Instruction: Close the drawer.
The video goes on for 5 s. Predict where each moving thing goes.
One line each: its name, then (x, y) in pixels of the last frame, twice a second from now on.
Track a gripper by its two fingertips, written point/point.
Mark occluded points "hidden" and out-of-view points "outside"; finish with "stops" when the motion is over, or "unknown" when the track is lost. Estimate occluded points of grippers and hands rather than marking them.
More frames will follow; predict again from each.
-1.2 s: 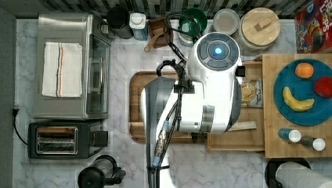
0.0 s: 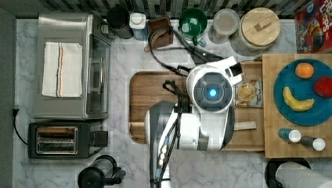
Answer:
wooden drawer: (237, 106) (237, 106) (237, 106) (237, 106) (237, 106) (237, 106) (239, 106) (250, 106) (268, 106) (286, 105) (290, 105)
bag of potato chips: (241, 95) (241, 95) (241, 95) (241, 95) (241, 95) (241, 95) (244, 95) (255, 95) hidden hidden hidden
pale wrapped snack bar: (242, 126) (242, 126) (242, 126) (242, 126) (242, 126) (242, 126) (245, 126) (256, 126) hidden hidden hidden
gripper: (209, 80)/(189, 72) (198, 94)/(178, 91) (183, 90)/(177, 90) (178, 90)/(173, 90) (181, 95)/(176, 96) (187, 100)/(183, 100) (194, 106)/(190, 106) (205, 104)/(200, 105) (227, 104)/(223, 105) (245, 103)/(241, 104) (245, 102)/(241, 102)

